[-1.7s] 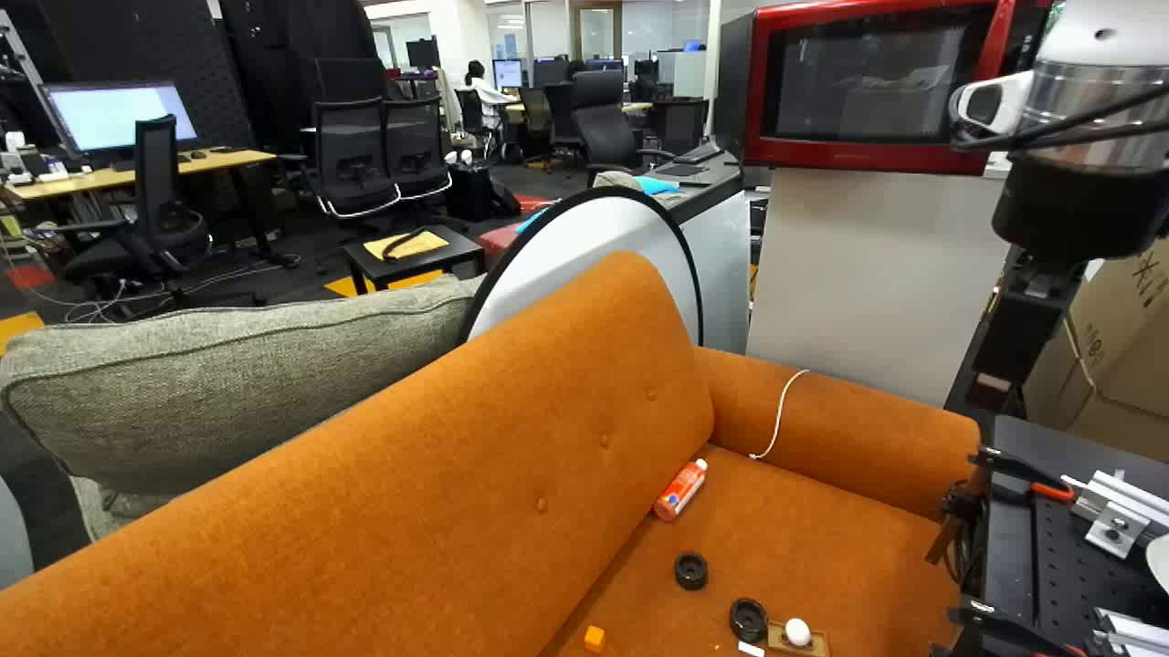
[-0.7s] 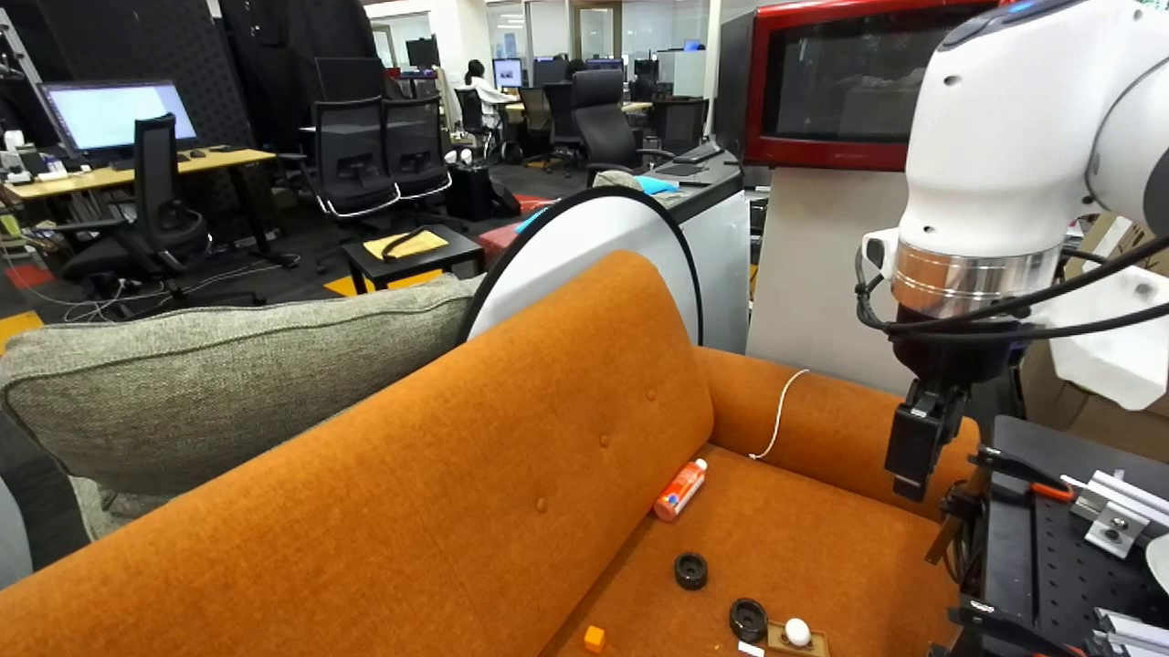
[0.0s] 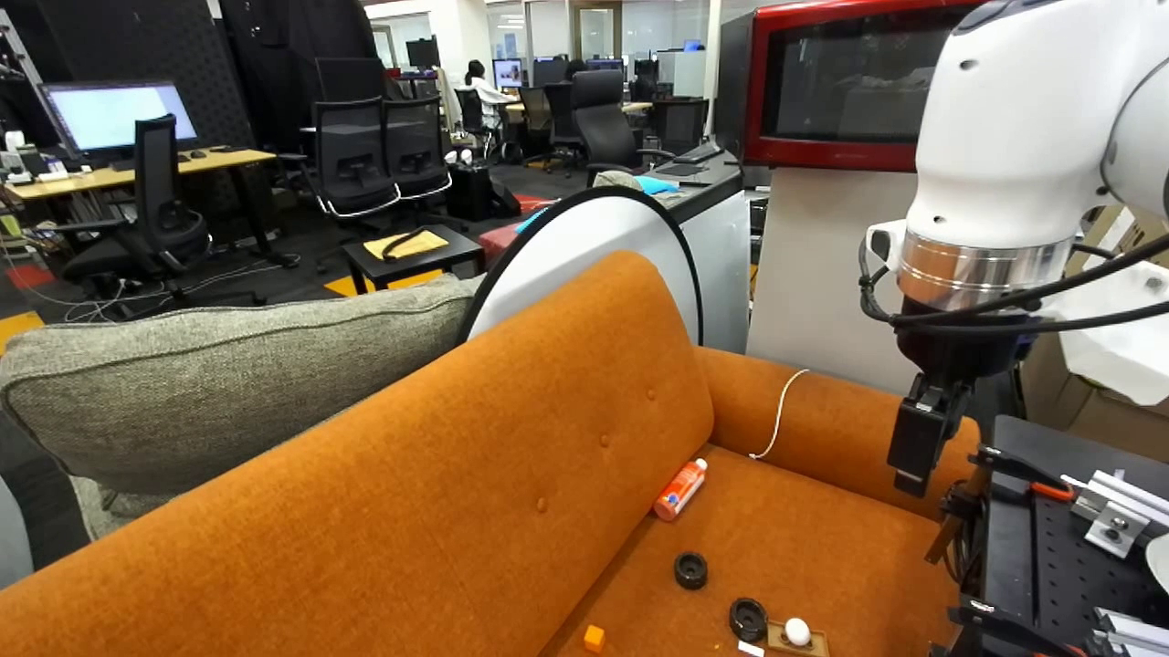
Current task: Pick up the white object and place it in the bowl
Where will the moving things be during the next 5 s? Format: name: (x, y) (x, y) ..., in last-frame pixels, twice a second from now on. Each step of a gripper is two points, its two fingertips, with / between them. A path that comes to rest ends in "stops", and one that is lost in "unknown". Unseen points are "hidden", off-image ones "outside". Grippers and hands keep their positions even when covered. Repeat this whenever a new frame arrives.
gripper: (935, 425)/(906, 483) (896, 453)/(864, 503) (860, 483)/(826, 527) (853, 487)/(819, 530) (854, 519)/(821, 562) (823, 542)/(788, 579) (819, 544)/(783, 581) (823, 559)/(788, 595) (824, 582)/(790, 619) (822, 583)/(789, 620) (831, 597)/(798, 635)

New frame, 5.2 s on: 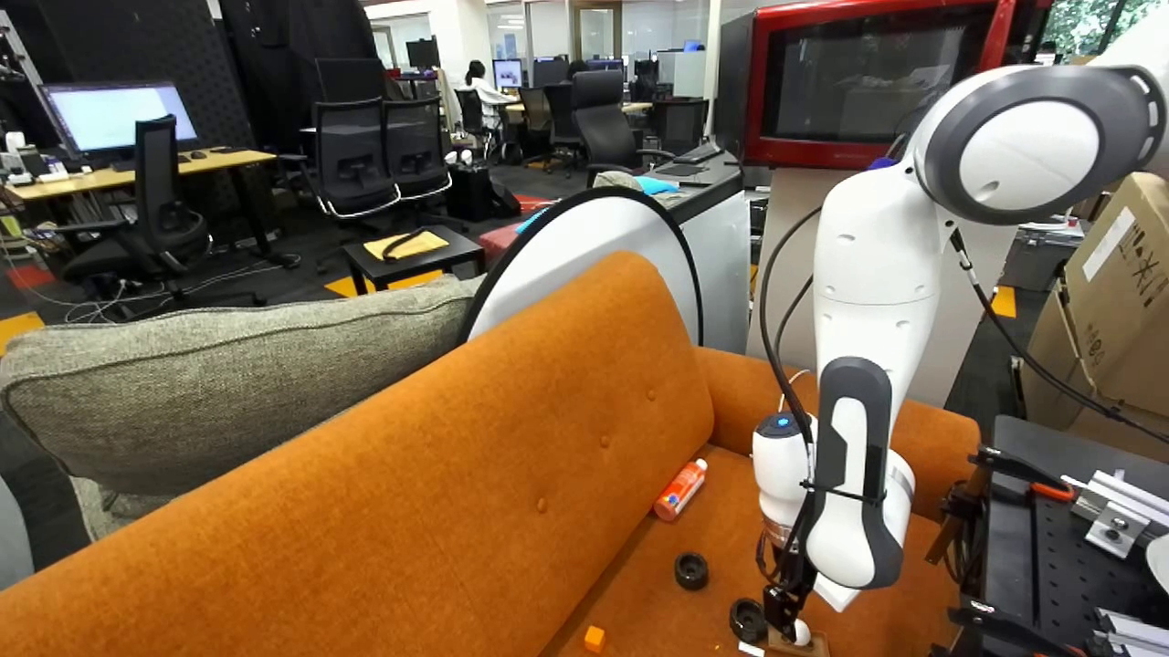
white ball-shaped object: (796, 631) (796, 631) (796, 631) (797, 631) (802, 630) (805, 624) (786, 603) (756, 578) (729, 584) (701, 591) hidden
gripper: (824, 597)/(791, 633) (819, 597)/(786, 633) (820, 609)/(788, 646) (806, 601)/(780, 631) (805, 610)/(788, 629) (804, 612)/(792, 625) (787, 593)/(775, 605) (755, 558)/(742, 568) (721, 544)/(708, 553) (698, 569)/(685, 580) outside

